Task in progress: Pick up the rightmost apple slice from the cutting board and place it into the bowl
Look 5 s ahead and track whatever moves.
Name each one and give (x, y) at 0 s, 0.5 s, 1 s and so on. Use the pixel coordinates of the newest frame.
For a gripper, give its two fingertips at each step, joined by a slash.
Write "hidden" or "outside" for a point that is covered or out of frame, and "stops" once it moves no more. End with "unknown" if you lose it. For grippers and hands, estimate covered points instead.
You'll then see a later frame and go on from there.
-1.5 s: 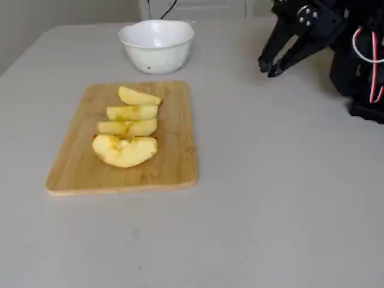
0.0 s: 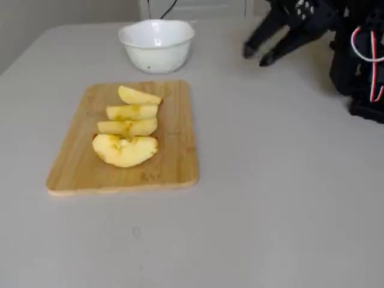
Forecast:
small apple slice: (139, 97) (139, 97) (139, 97) (139, 97) (143, 96) (148, 95) (149, 97) (149, 97) (130, 28) (149, 2) hidden
black robot gripper: (247, 57)/(262, 65) (150, 31)/(213, 52) (138, 72)/(180, 62) (127, 102)/(163, 84) (131, 103)/(159, 87) (135, 104)/(156, 89) (139, 104)/(154, 93) (140, 104)/(154, 92) (117, 29)/(136, 29) (139, 2)/(160, 5) (128, 0)/(163, 16)

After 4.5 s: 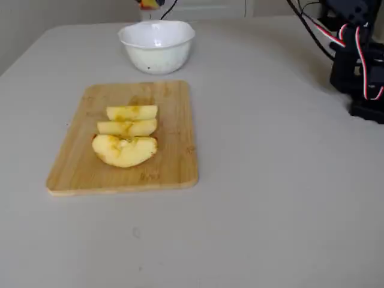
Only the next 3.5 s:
black robot gripper: (139, 2)/(160, 5) (128, 0)/(163, 16) outside outside outside (266, 71)/(271, 76) (256, 67)/(270, 76) (258, 68)/(270, 76)

